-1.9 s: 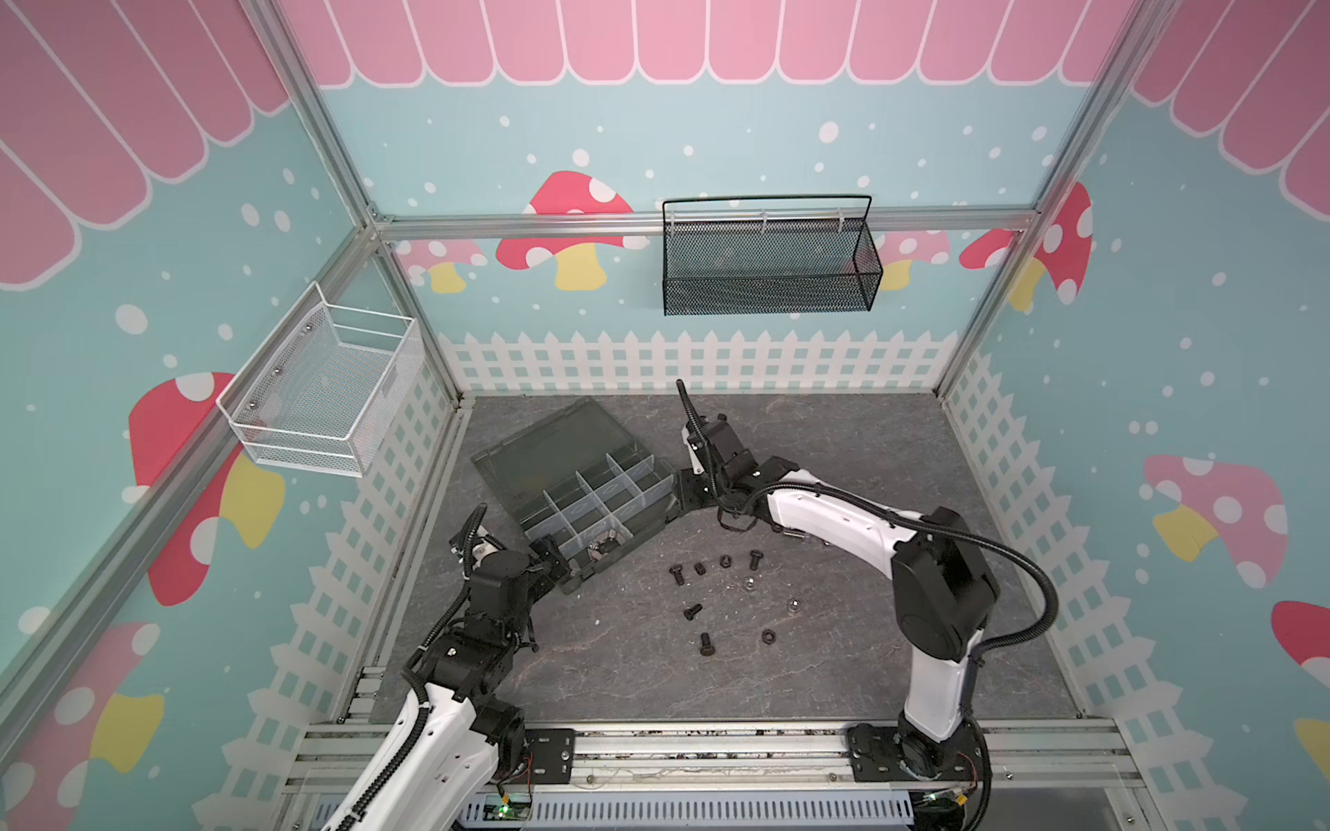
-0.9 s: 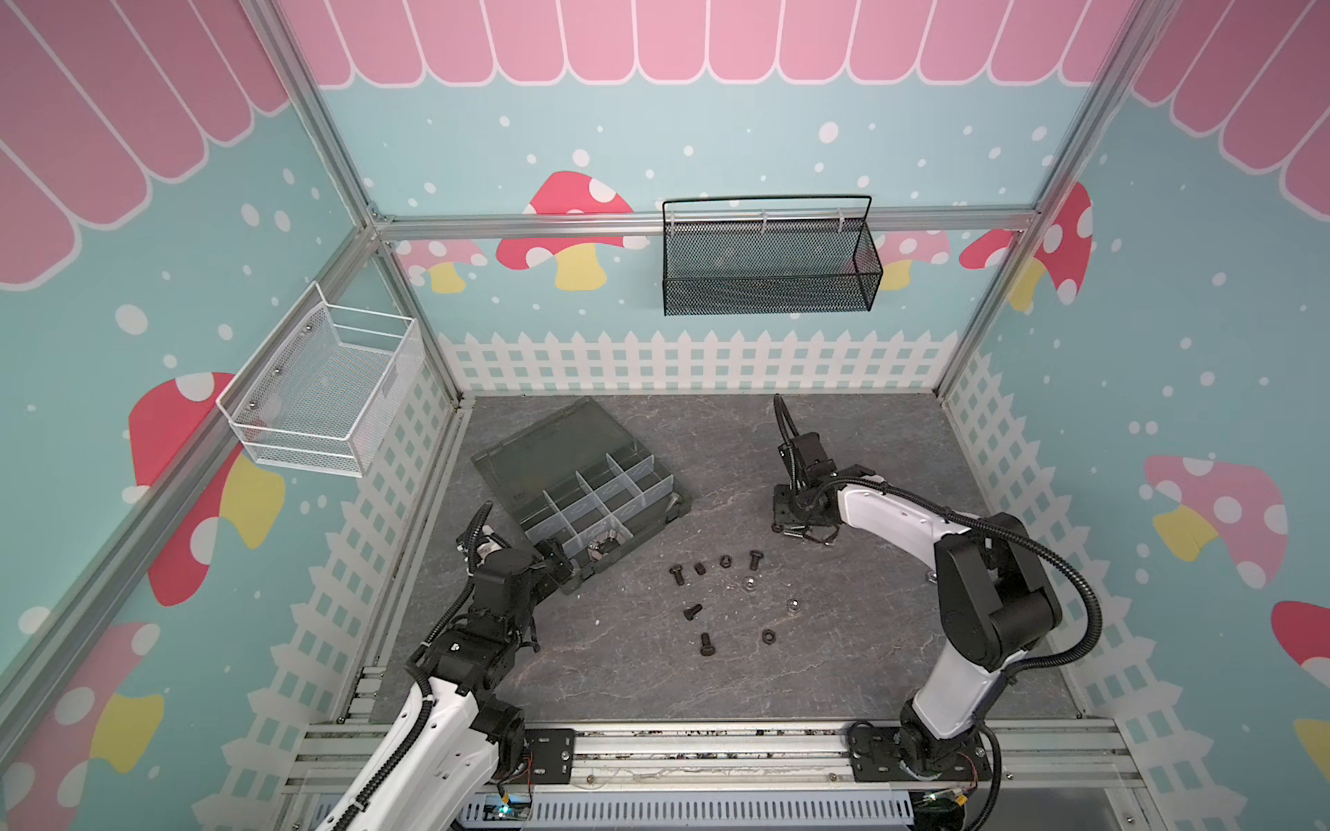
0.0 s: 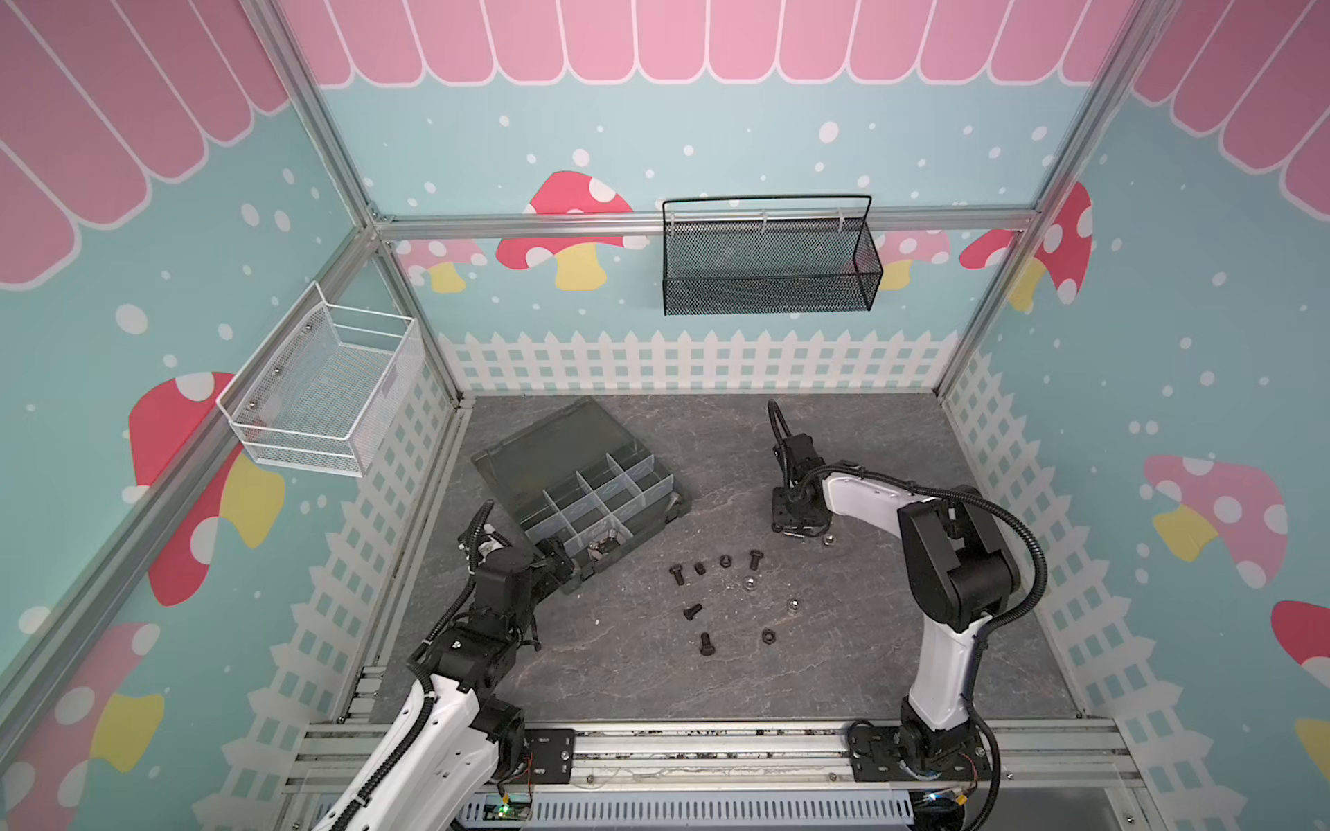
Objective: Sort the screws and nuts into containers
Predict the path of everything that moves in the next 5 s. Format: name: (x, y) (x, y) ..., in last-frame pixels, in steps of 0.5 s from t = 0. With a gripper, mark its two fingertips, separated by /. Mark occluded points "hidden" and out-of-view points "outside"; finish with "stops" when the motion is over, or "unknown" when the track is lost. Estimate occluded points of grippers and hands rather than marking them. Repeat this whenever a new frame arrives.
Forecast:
silver bolt: (792, 530) (792, 530) (793, 528) hidden hidden hidden hidden hidden (646, 517) stops
right gripper: (784, 524)/(790, 534) (785, 525)/(790, 533) (785, 523)/(790, 530) (754, 516)/(758, 524) (707, 512)/(711, 521) (662, 512)/(666, 520) (650, 514)/(655, 524) (654, 509)/(660, 524) (684, 499)/(688, 515) (763, 511)/(767, 528) (796, 520)/(799, 535)

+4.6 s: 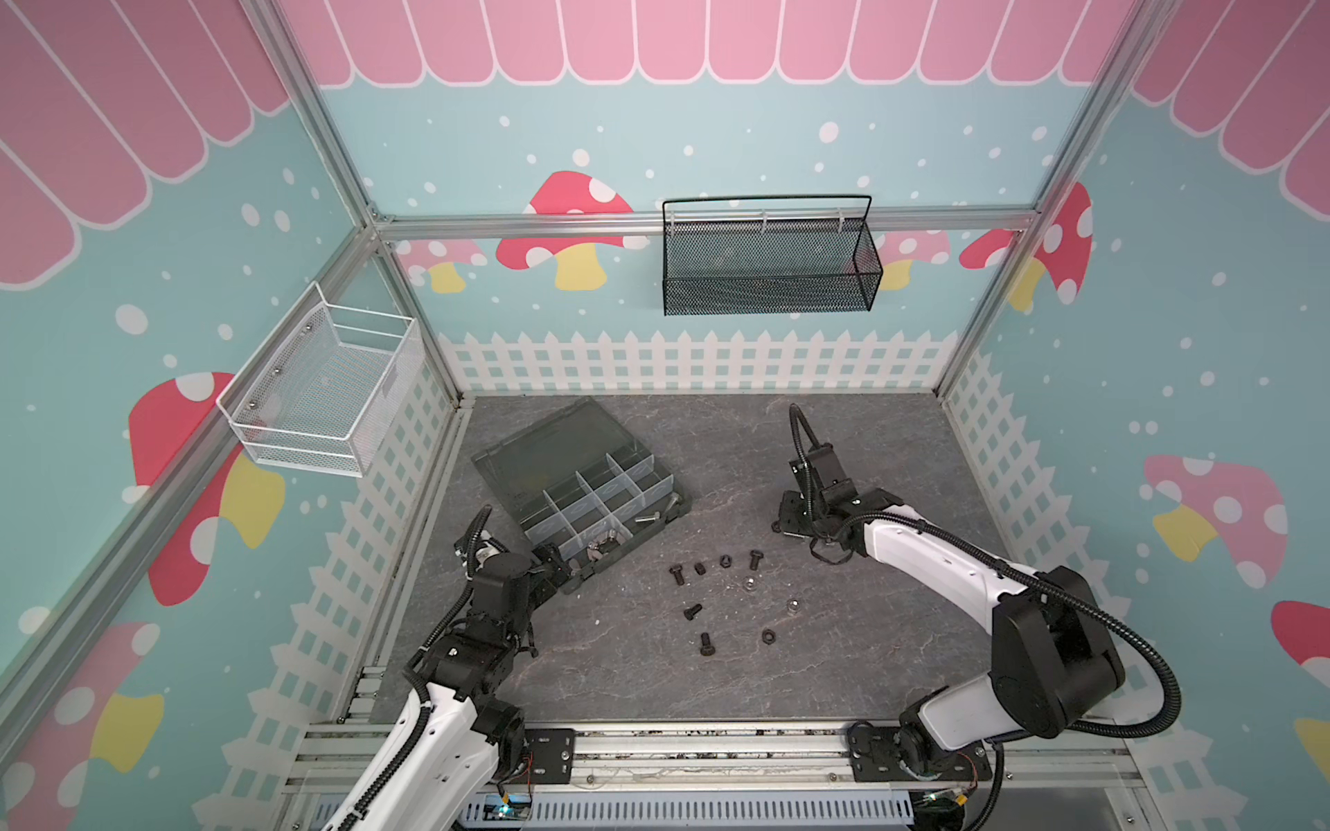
silver bolt: hidden hidden hidden (802, 526) (796, 521) (796, 520) hidden (696, 494) hidden hidden (655, 509)
right gripper: (781, 515)/(785, 532) (800, 521)/(802, 536) (802, 521)/(804, 535) (804, 521)/(806, 534) (802, 519)/(804, 528) (802, 518)/(804, 526) (791, 519)/(793, 529) (726, 501)/(730, 511) (670, 499)/(674, 510) stops

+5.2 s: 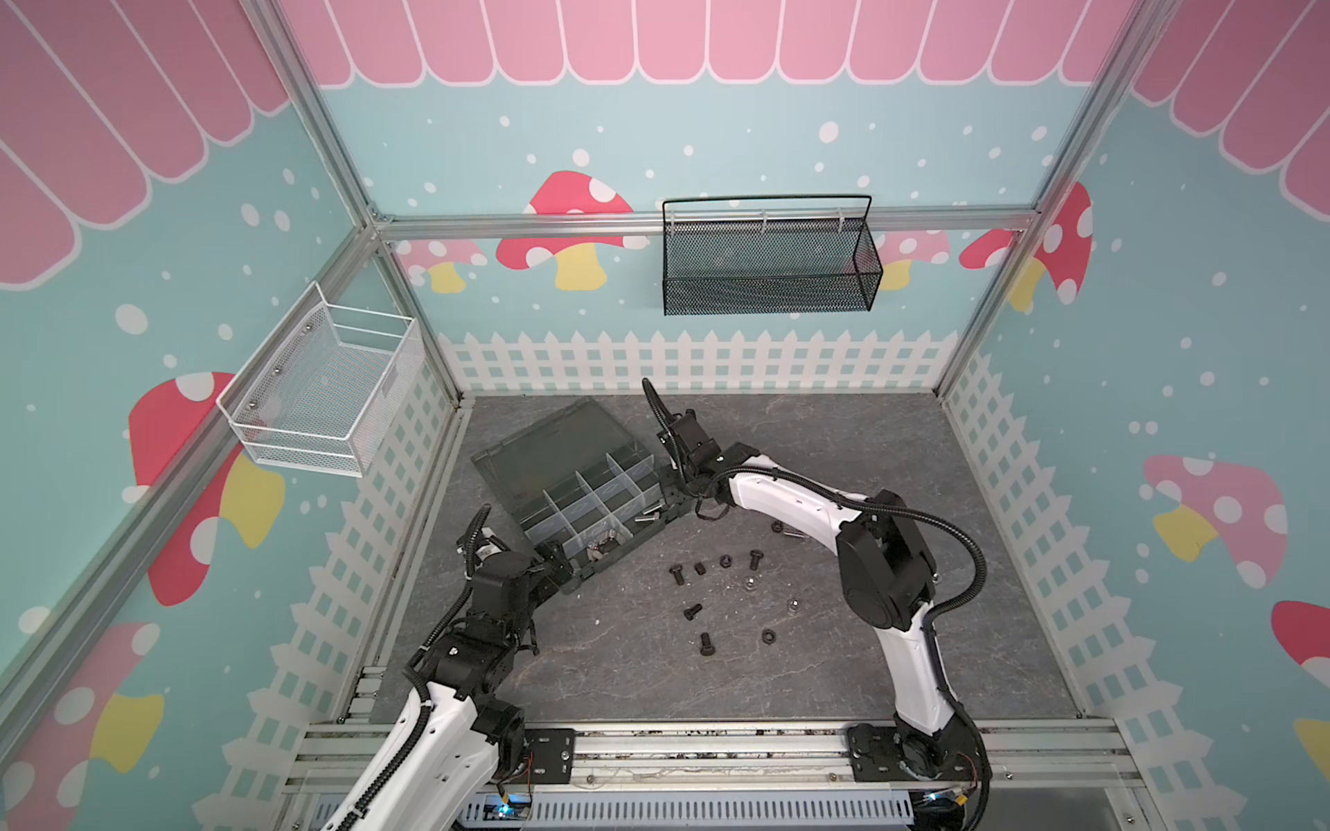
right gripper: (663, 492)/(671, 505) (738, 503)/(742, 519) (794, 523)/(796, 539) (796, 528)/(798, 542) (798, 530)/(800, 542) (796, 532)/(798, 540) (796, 532)/(798, 540) (747, 524)/(749, 533) (698, 517)/(701, 525) (648, 509)/(652, 517) (644, 509)/(648, 519)

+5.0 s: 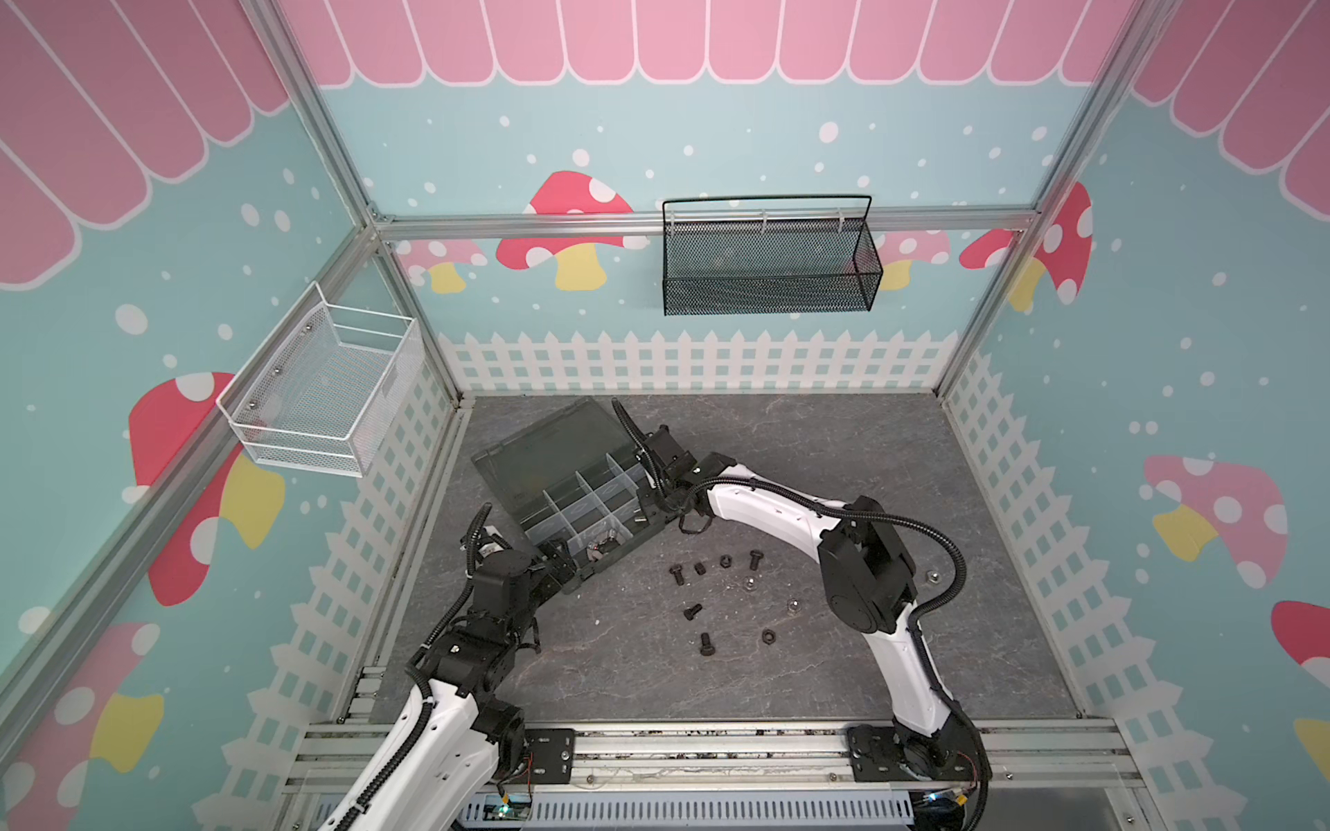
left gripper: (557, 544)/(574, 569) (556, 546)/(573, 570) (555, 547)/(572, 571) (562, 549)/(578, 573) (600, 554)/(611, 579) (638, 559)/(644, 586) (676, 579)/(677, 602) (701, 573)/(698, 596) (706, 571)/(702, 594) (700, 571)/(694, 589) (691, 569)/(684, 586)
right gripper: (644, 509)/(648, 519) (656, 502)/(662, 515) (668, 494)/(675, 510) (686, 490)/(693, 509) (726, 500)/(731, 519) (767, 509)/(769, 530) (771, 511)/(771, 532) (778, 513)/(780, 534) stops

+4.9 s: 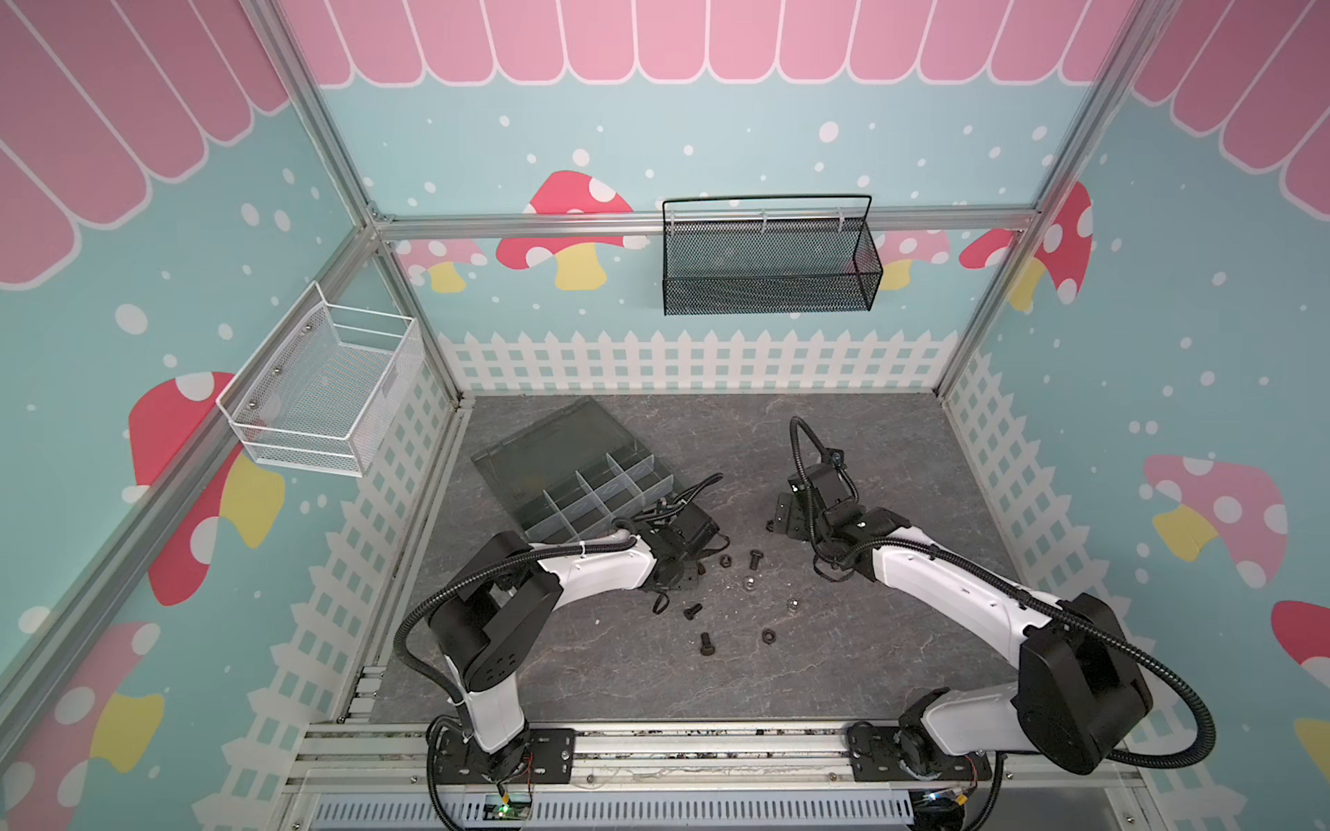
left gripper: (692, 569)/(686, 586) (686, 569)/(679, 586) (683, 569)/(677, 583) (682, 570)/(675, 581) (682, 571)/(675, 578) (682, 571)/(676, 578) (676, 559)/(670, 568) (638, 522)/(632, 530) (598, 502)/(592, 509) (592, 499)/(582, 506) (608, 504)/(598, 516)

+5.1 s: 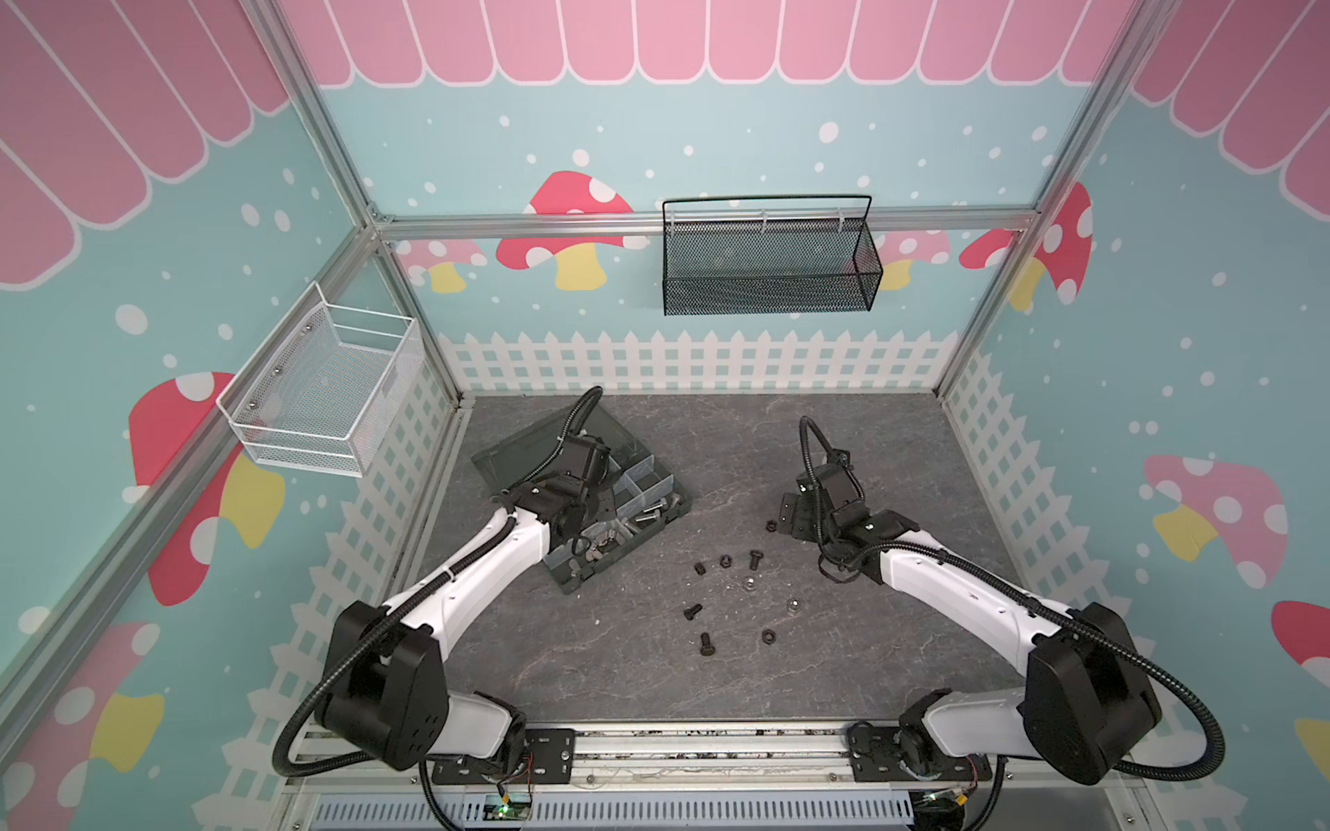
left gripper: (611, 505)/(601, 517) (671, 580)/(665, 600) (713, 602)/(702, 623) (711, 609)/(698, 625) (706, 612)/(696, 624) (703, 614)/(695, 624) (699, 616)/(693, 625) (687, 601)/(681, 610) (653, 555)/(647, 563) (612, 522)/(606, 529) (596, 511)/(588, 517)

